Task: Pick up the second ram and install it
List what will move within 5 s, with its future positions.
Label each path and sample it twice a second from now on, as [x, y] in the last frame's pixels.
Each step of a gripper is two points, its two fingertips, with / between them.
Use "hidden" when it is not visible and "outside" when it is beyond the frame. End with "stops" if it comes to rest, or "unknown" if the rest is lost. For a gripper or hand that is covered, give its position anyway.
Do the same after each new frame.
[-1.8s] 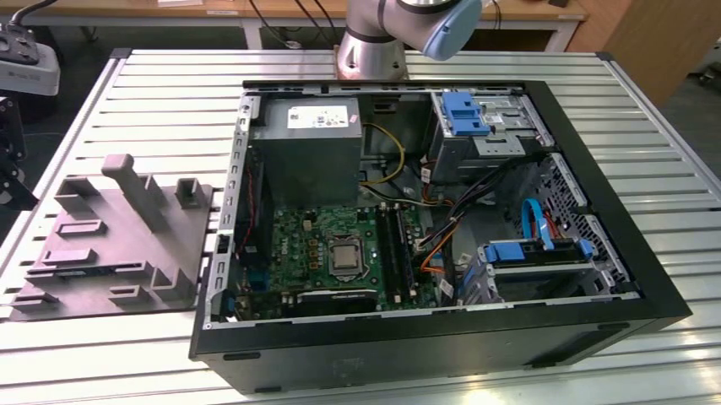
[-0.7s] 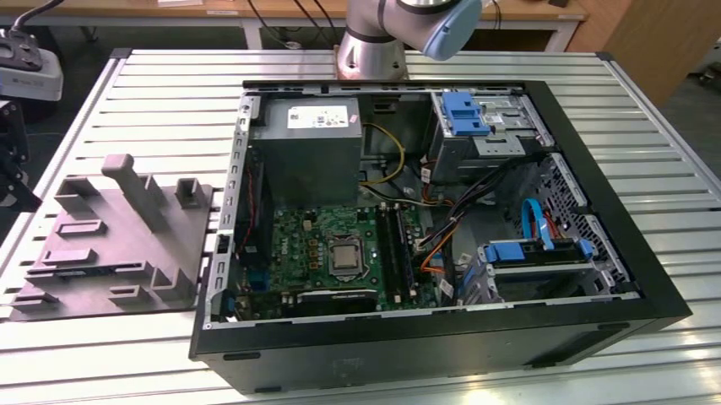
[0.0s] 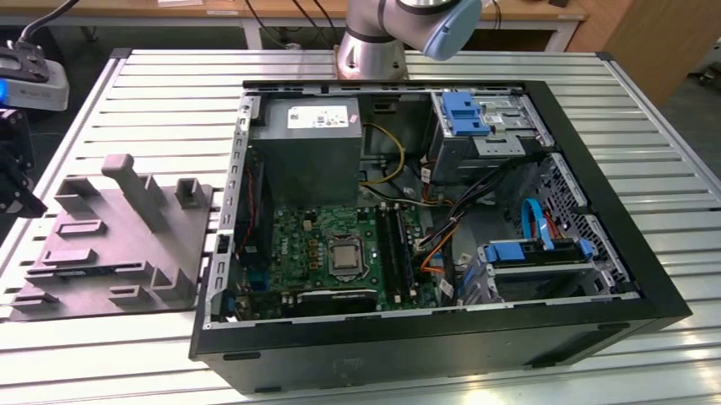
gripper: [40, 225]/[40, 225] [42, 227]/[42, 227] [43, 230]/[43, 230] [45, 233]/[45, 233] [48, 237]/[48, 237] [51, 239]/[51, 239] [53, 241]/[53, 241] [56, 244]/[55, 244] [57, 246]/[57, 246] [59, 248]/[59, 248] [63, 251]/[63, 252]

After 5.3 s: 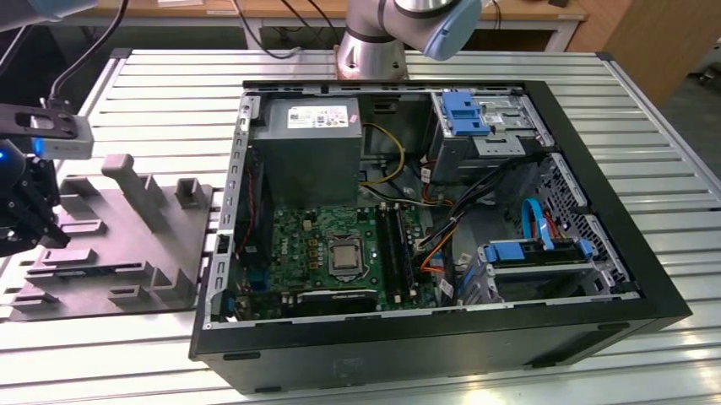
gripper: [65, 253]/[65, 253] [67, 255]/[67, 256] [69, 258]/[69, 258] [71, 260]/[71, 260] [73, 263]/[73, 263] [75, 266]/[75, 266] [77, 268]/[77, 268] [79, 269]/[79, 269] [79, 269]/[79, 269] [80, 266]/[78, 273] [83, 260]/[74, 279]

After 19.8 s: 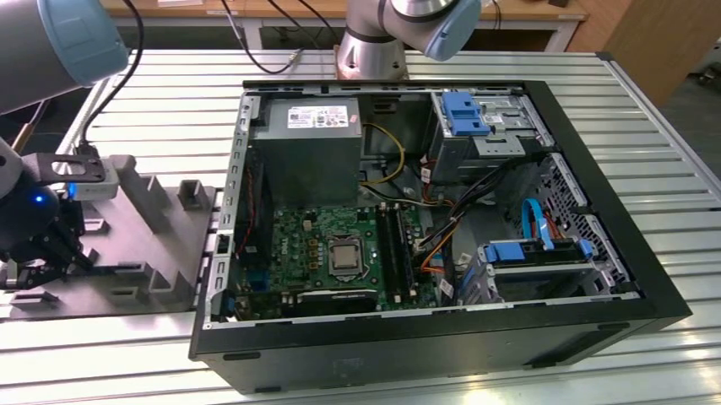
RAM stick: [88, 271] [88, 271] [88, 271] [88, 271] [88, 271] [88, 271] [88, 271] [87, 269] [83, 265] [79, 260] [77, 258]
gripper: [89, 277]/[89, 278] [89, 277]/[89, 278] [89, 277]/[88, 278] [89, 277]/[88, 278] [89, 277]/[88, 278] [89, 277]/[88, 278] [88, 277]/[88, 278] [88, 277]/[88, 278] [84, 273]/[83, 274] [78, 269]/[78, 270] [72, 264]/[71, 265]

